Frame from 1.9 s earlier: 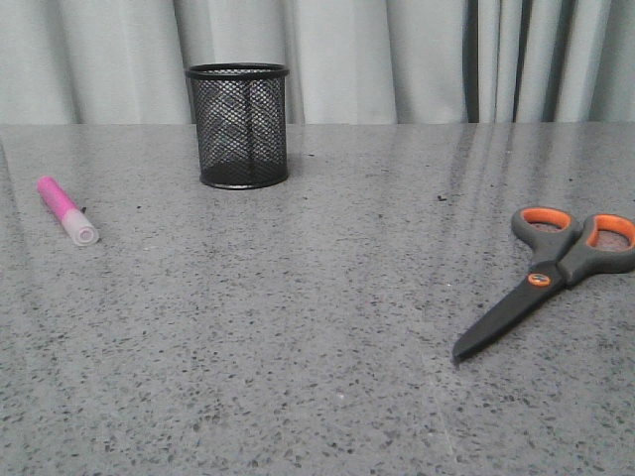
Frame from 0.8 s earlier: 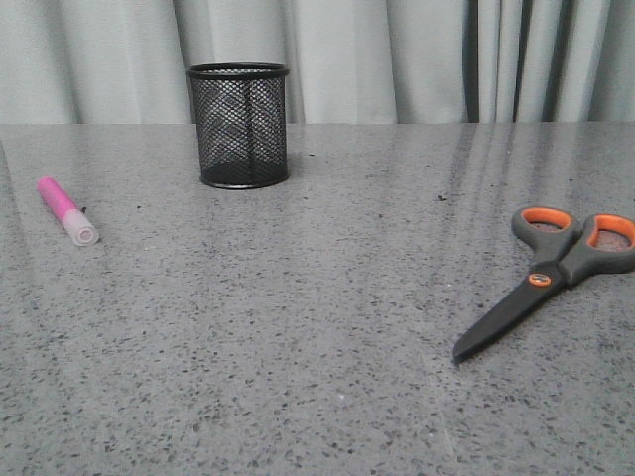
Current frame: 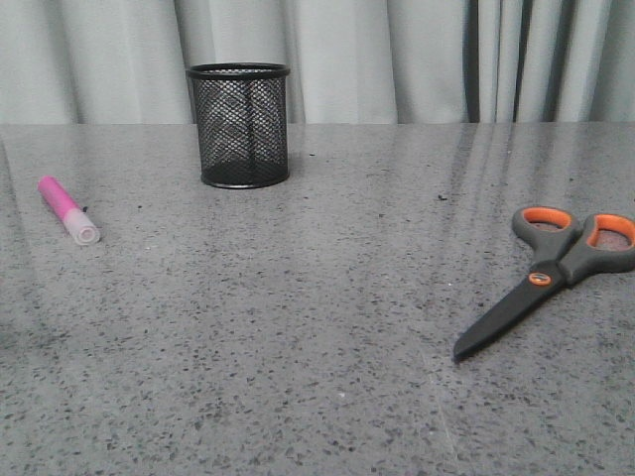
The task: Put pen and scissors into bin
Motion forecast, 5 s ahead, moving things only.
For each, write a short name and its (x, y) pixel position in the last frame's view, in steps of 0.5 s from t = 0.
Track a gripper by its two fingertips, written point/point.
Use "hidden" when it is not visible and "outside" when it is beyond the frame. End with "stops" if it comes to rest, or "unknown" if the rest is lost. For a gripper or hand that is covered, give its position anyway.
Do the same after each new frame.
pink pen: (67, 210) (67, 210) (67, 210) (83, 205) (66, 203) hidden (223, 10) (228, 42) (237, 74) (240, 102) (240, 102)
robot's left gripper: outside outside/(28, 56) (37, 179)/(78, 160) (72, 198)/(109, 183) (81, 197)/(93, 194) outside outside outside outside outside outside
robot's right gripper: outside outside outside outside outside outside outside outside outside outside (556, 66)/outside

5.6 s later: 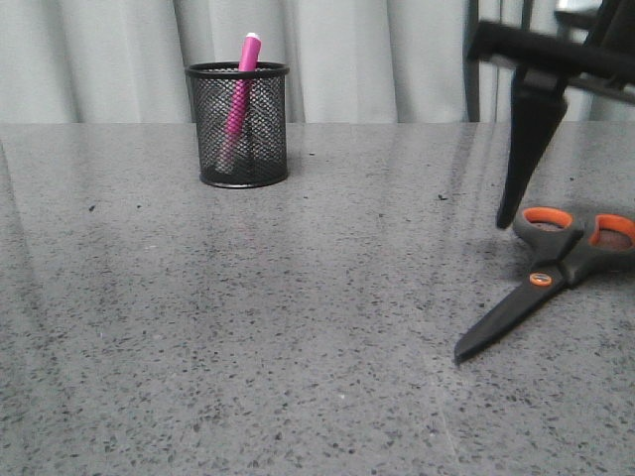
gray and orange scissors: (551, 272) (568, 275) (549, 253) (390, 129) (230, 5) (223, 50) (218, 69) stops
robot's right gripper: (521, 220)/(632, 254) (522, 266)/(626, 293) (584, 286)/(625, 292) outside outside (219, 49)/(237, 46) (218, 57)/(248, 54) outside outside stops

